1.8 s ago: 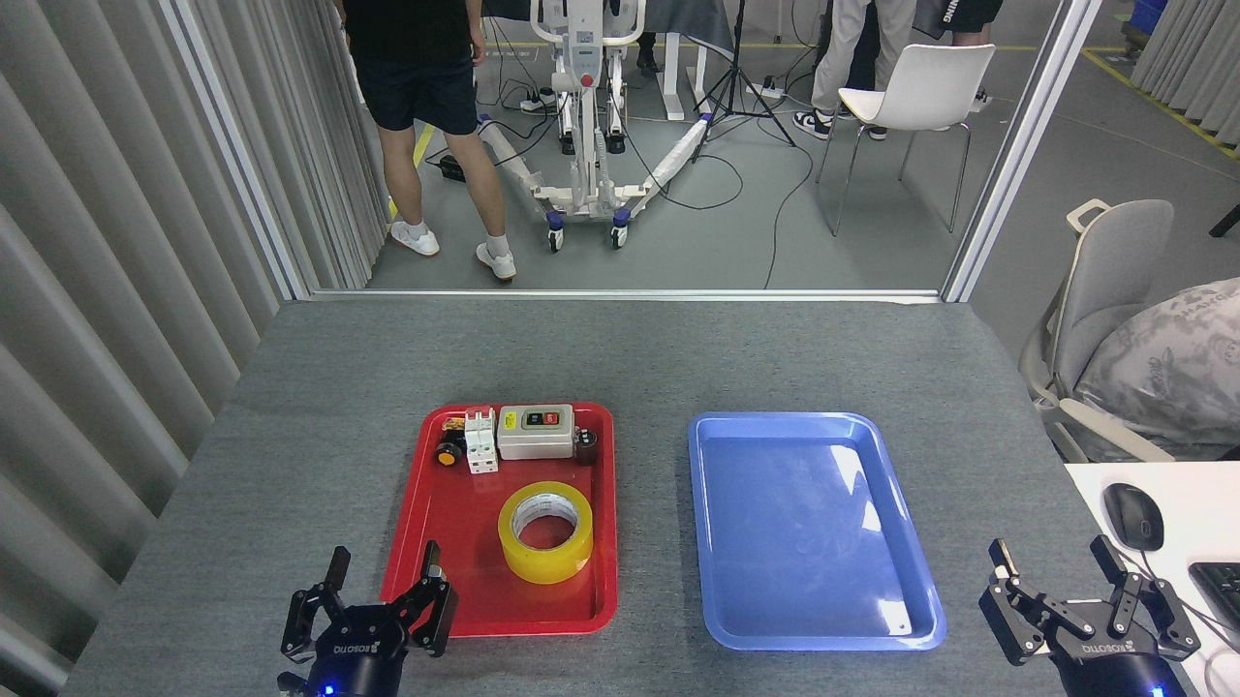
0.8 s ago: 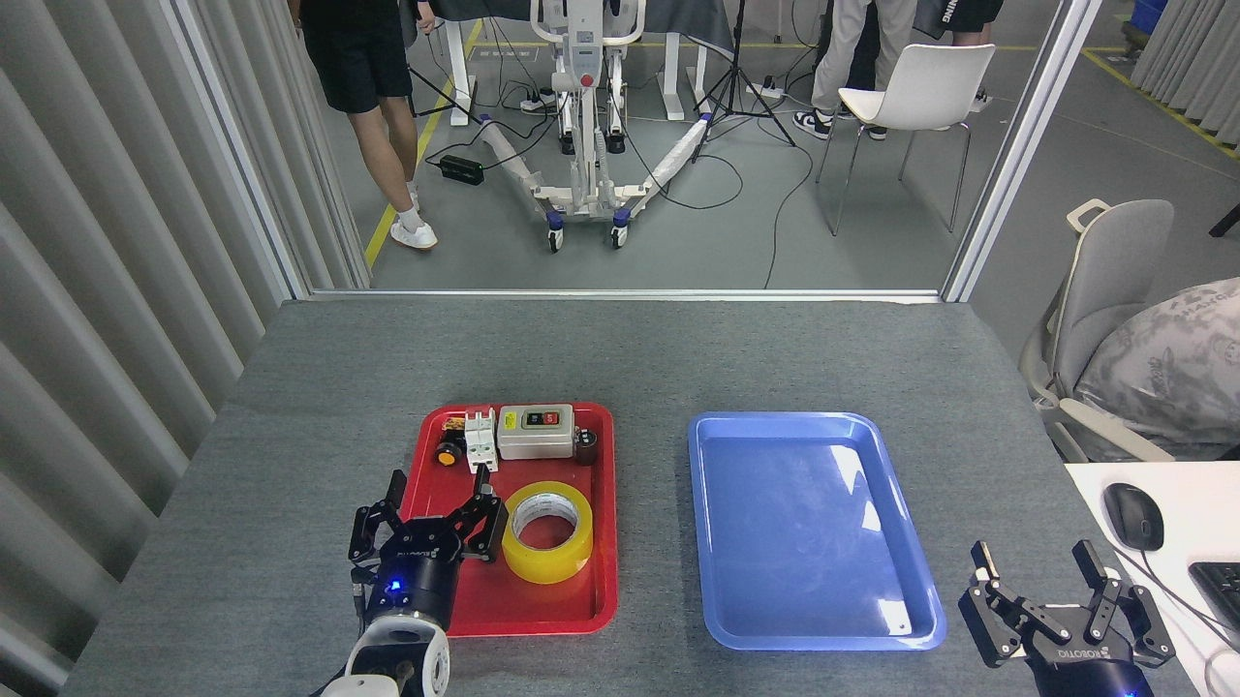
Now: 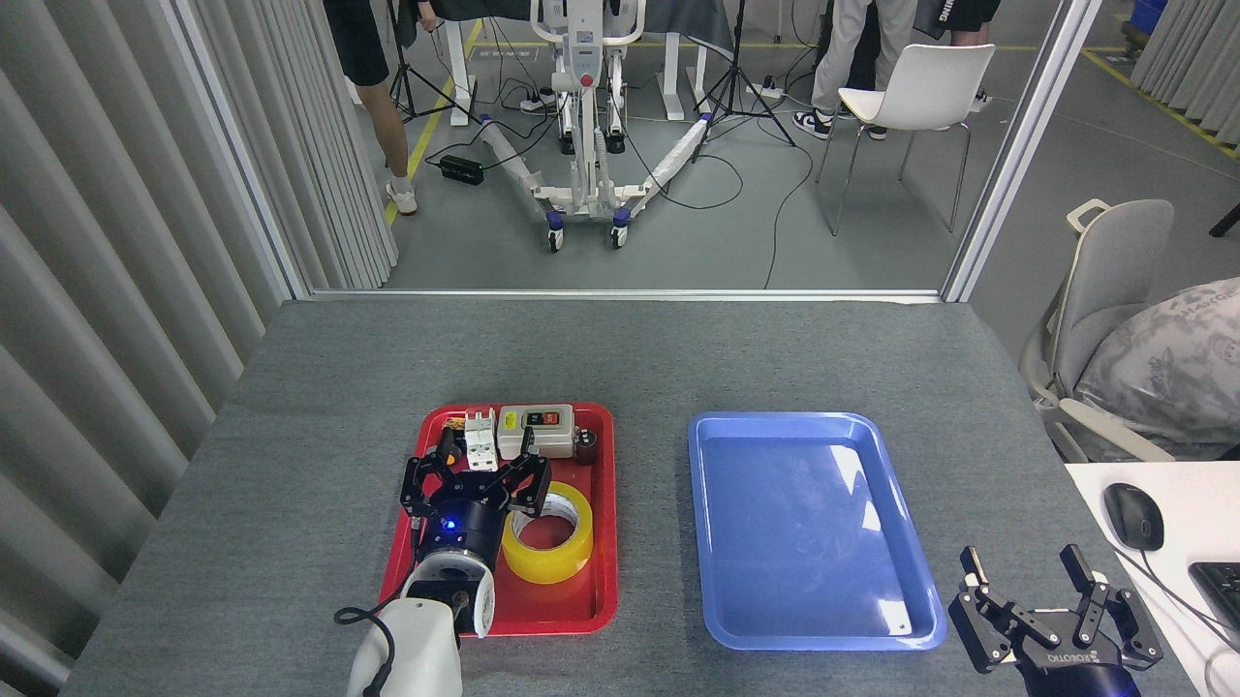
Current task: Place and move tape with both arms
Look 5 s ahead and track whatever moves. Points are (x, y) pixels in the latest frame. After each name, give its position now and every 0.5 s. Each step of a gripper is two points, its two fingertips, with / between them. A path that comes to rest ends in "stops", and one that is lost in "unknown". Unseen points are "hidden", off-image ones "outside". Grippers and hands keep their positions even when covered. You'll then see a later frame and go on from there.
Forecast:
yellow tape roll: (546, 532) (546, 532) (546, 532) (546, 532) (544, 533) (540, 525) (544, 502) (573, 539) (638, 648) (673, 693) (679, 693)
robot's left gripper: (455, 425)/(529, 424) (473, 472)/(543, 472) (478, 495)/(548, 496) (473, 518)/(541, 519) (460, 516)/(523, 519) (486, 534)/(493, 535) (519, 494)/(519, 494) (565, 529)/(565, 529) (650, 646)/(650, 646) (675, 693)/(675, 693) outside
robot's right gripper: (1067, 551)/(971, 554) (1053, 547)/(959, 548) (1044, 542)/(950, 544) (1038, 545)/(945, 546) (1037, 546)/(944, 547) (1034, 547)/(941, 548) (1032, 547)/(939, 549) (1029, 548)/(938, 550) (885, 579)/(823, 628) (808, 592)/(777, 680) (730, 612)/outside

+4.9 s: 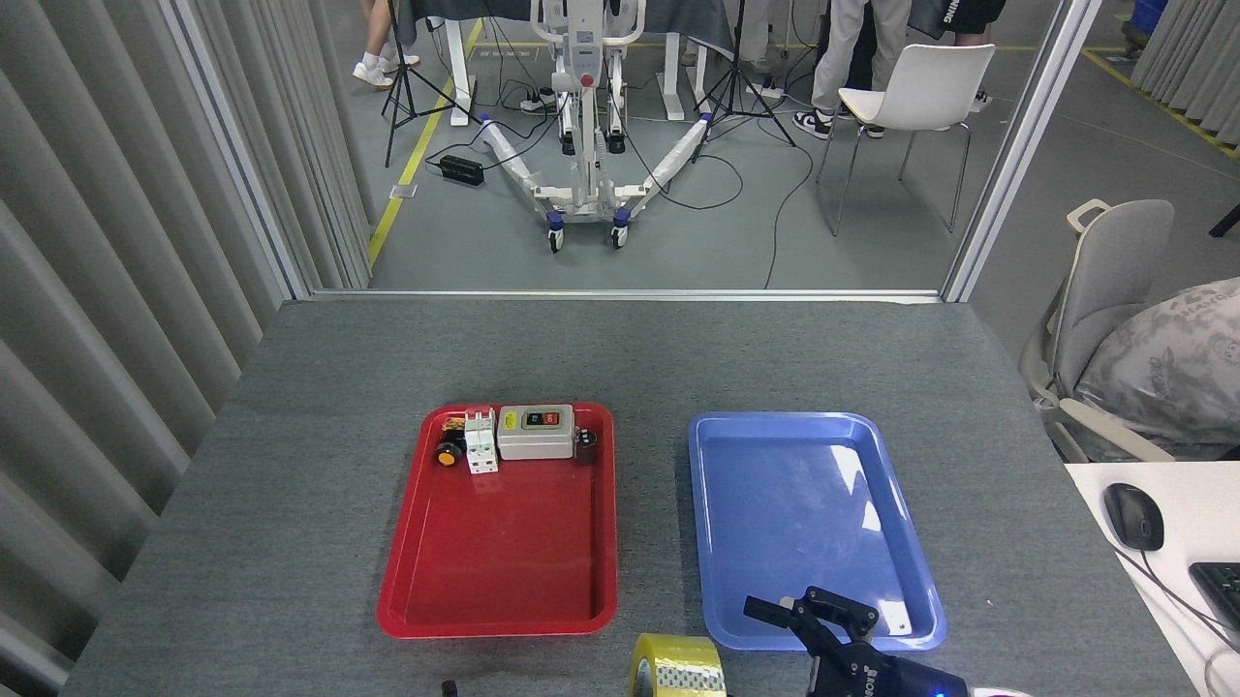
yellow tape roll: (678, 693) (684, 695) (680, 695) (673, 695) (671, 695) (702, 687) (794, 653) (899, 574) (886, 528) (847, 517) (813, 516)
robot's left gripper: outside outside outside outside (643, 687)/outside (581, 662)/(587, 685) (436, 566)/(465, 570) (374, 510)/(464, 508) (408, 514)/(498, 517) (441, 529)/(528, 536) (443, 527)/(528, 532)
robot's right gripper: (742, 612)/outside (684, 622)/outside (658, 656)/(651, 695) (657, 672)/outside (660, 669)/outside (674, 673)/outside (806, 603)/(799, 626) (946, 571)/(918, 574) (920, 530)/(907, 527) (882, 530)/(872, 526) (842, 533)/(831, 528)

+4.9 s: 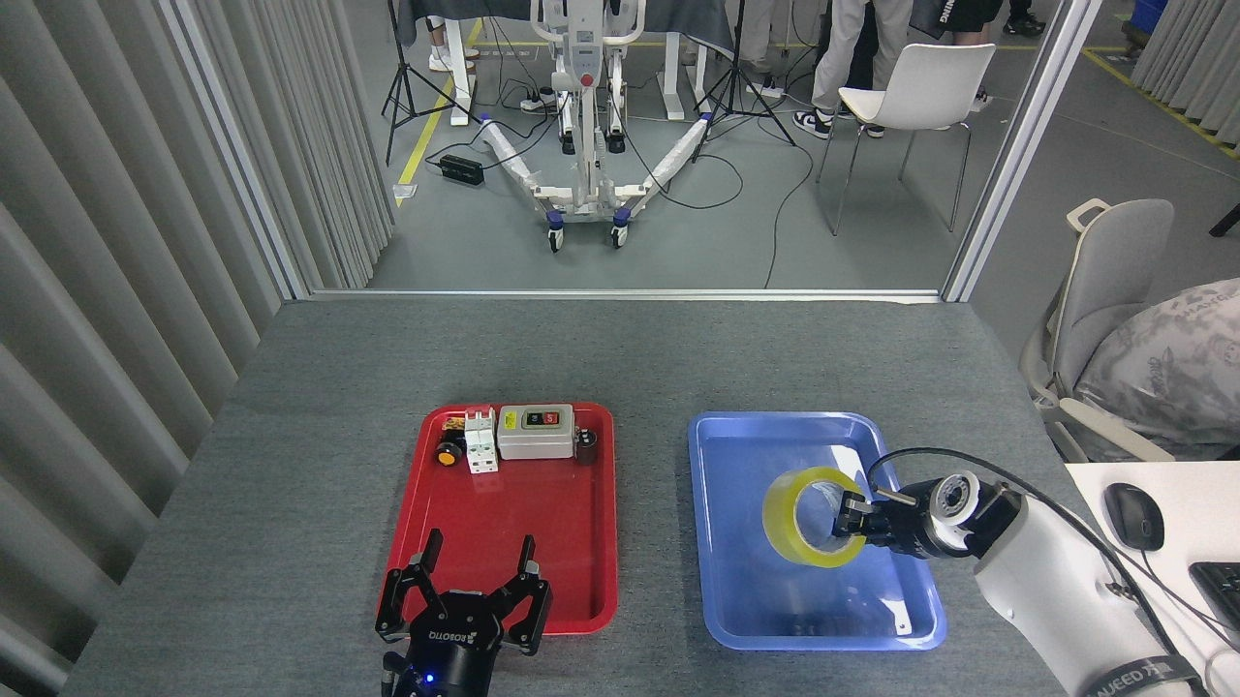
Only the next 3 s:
robot's left gripper: (444, 526)/(529, 532) (432, 536)/(515, 542) (395, 540)/(476, 543) (370, 540)/(452, 541) (362, 536)/(445, 536) stops
robot's right gripper: (849, 532)/(838, 528) (840, 541)/(813, 528) (854, 527)/(800, 504) (960, 468)/(895, 465) (1017, 512)/(928, 512) (1012, 552)/(928, 558) (1014, 555)/(929, 562)

